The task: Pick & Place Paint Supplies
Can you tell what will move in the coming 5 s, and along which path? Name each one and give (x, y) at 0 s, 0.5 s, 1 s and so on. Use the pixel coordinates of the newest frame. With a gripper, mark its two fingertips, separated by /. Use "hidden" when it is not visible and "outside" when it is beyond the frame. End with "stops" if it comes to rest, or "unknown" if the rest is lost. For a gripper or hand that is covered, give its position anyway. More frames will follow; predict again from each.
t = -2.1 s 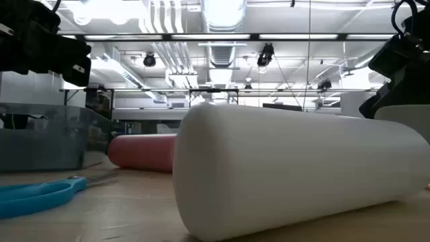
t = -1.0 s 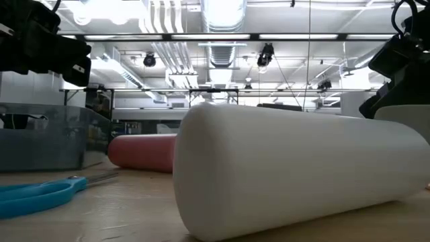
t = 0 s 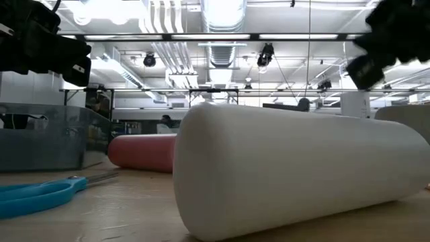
robot's right gripper: (354, 36)/(354, 36) (316, 11)/(316, 12) (296, 30)/(296, 30) (295, 64)/(295, 64) (276, 79)/(276, 80) (270, 95)/(271, 96) (254, 104)/(271, 111) (257, 114)/(286, 122) (261, 139)/(290, 144) (260, 153)/(290, 157) (265, 163)/(292, 166)

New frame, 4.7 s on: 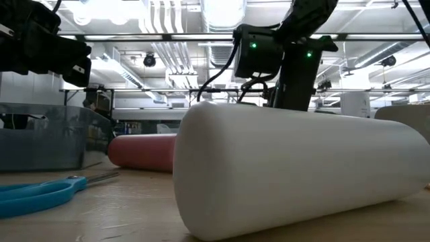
green paint bottle: hidden hidden hidden (289, 121) (326, 69) hidden hidden hidden hidden hidden hidden
robot's right gripper: (263, 163)/(293, 166) (269, 163)/(288, 165) (266, 160)/(287, 162) (266, 128)/(283, 131) (303, 80)/(322, 85) (366, 77)/(390, 78) (392, 107)/(420, 106) (405, 133)/outside (413, 138)/outside (407, 139)/outside (405, 139)/outside

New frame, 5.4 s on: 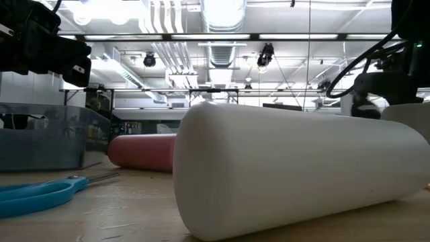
robot's right gripper: (406, 138)/outside (401, 137)/outside (327, 68)/(344, 75) (271, 58)/(275, 60) (241, 75)/(238, 73) (220, 99)/(217, 96) (205, 139)/(202, 133) (203, 162)/(199, 155) (203, 163)/(199, 156) (203, 161)/(201, 159) (205, 142)/(205, 141)

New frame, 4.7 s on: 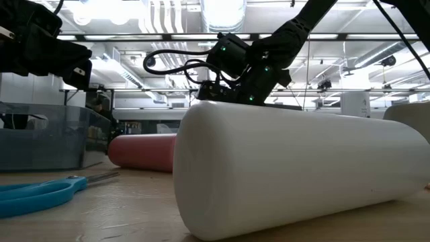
orange-brown paint bottle: hidden hidden (255, 83) (306, 83) (347, 83) hidden hidden hidden hidden hidden hidden
robot's right gripper: (202, 161)/(201, 159) (213, 118)/(215, 120) (248, 86)/(255, 90) (297, 89)/(308, 93) (343, 89)/(357, 92) (375, 113)/(392, 116) (378, 134)/(396, 138) (372, 133)/(401, 139) (334, 83)/(352, 89) (258, 13)/(268, 27) (201, 50)/(213, 57)

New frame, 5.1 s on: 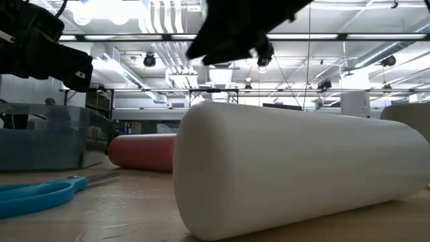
red paint bottle: (163, 153) (163, 153) (162, 152) (160, 152) (161, 152) (165, 152) (188, 140) (241, 92) (321, 83) (387, 98) (412, 114)
robot's left gripper: (91, 60)/(87, 57) (92, 67)/(87, 65) stops
robot's right gripper: (188, 56)/(202, 63) (145, 92)/(163, 95) (149, 131)/(168, 133) (157, 145)/(175, 148) (161, 150)/(179, 153) (165, 151)/(179, 154) (186, 127)/(198, 128) (236, 85)/(249, 86) (314, 72)/(330, 71) (375, 96)/(396, 92) (402, 113)/(426, 107)

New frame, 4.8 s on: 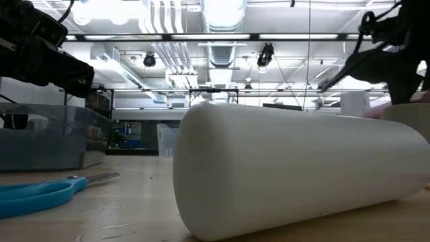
white paint bottle: (301, 167) (301, 167) (301, 167) (301, 167) (301, 167) (301, 167) (301, 167) (302, 167) (310, 166) (328, 164) (340, 154)
robot's right gripper: (401, 109)/(424, 103) (396, 114)/(429, 107) (383, 101)/(417, 96) (334, 67)/(359, 68) (291, 39)/(293, 48) (288, 32)/(271, 43) (289, 36)/(266, 53) (302, 73)/(261, 92) (367, 138)/(295, 143) (344, 164)/(297, 165) (331, 166)/(299, 165)

